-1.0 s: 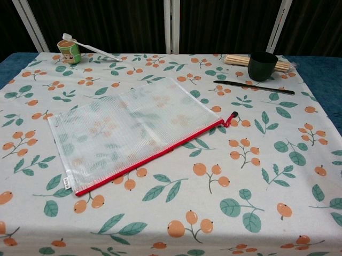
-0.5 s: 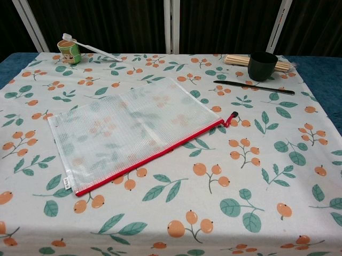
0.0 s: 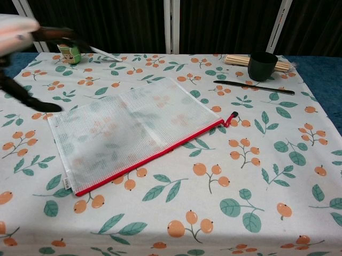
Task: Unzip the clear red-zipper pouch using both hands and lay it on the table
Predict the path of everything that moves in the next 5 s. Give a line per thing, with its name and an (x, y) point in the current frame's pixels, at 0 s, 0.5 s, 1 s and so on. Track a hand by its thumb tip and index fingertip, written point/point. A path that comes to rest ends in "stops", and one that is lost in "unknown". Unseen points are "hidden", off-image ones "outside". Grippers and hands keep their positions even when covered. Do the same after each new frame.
clear mesh pouch with red zipper: (128, 130) (128, 130) (127, 129) (121, 120) (111, 101) (111, 101) (111, 101) (111, 101) (111, 101) (108, 97) (102, 91)
left robot hand: (61, 109)/(91, 51) (175, 137)/(214, 83) (177, 151)/(211, 104) (156, 144)/(186, 100) (138, 123)/(158, 86) (178, 115)/(186, 99) (193, 120)/(198, 109) (194, 121)/(197, 112) (195, 120)/(197, 114) (190, 96)/(190, 92) (165, 57)/(164, 53)

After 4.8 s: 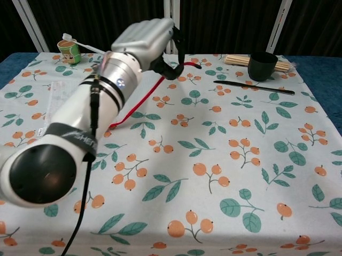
clear mesh pouch with red zipper: (104, 92) (99, 89) (94, 87) (93, 88) (91, 87) (96, 77) (111, 61) (137, 45) (149, 46) (161, 68) (173, 110)
left robot hand: (182, 67)/(181, 62) (140, 43)/(139, 38) (113, 30)/(111, 25) (109, 30)/(107, 24) (104, 30)/(102, 24) (95, 39)/(94, 33) (87, 56)/(86, 50) (72, 90)/(71, 86) (69, 108)/(68, 104) (59, 114)/(56, 92) (48, 108)/(43, 61)
right robot hand: outside outside (183, 44)/(158, 6) (144, 47)/(127, 15) (110, 45)/(102, 22) (108, 24)/(105, 14) (110, 7)/(109, 2) outside outside outside (226, 92)/(203, 64)

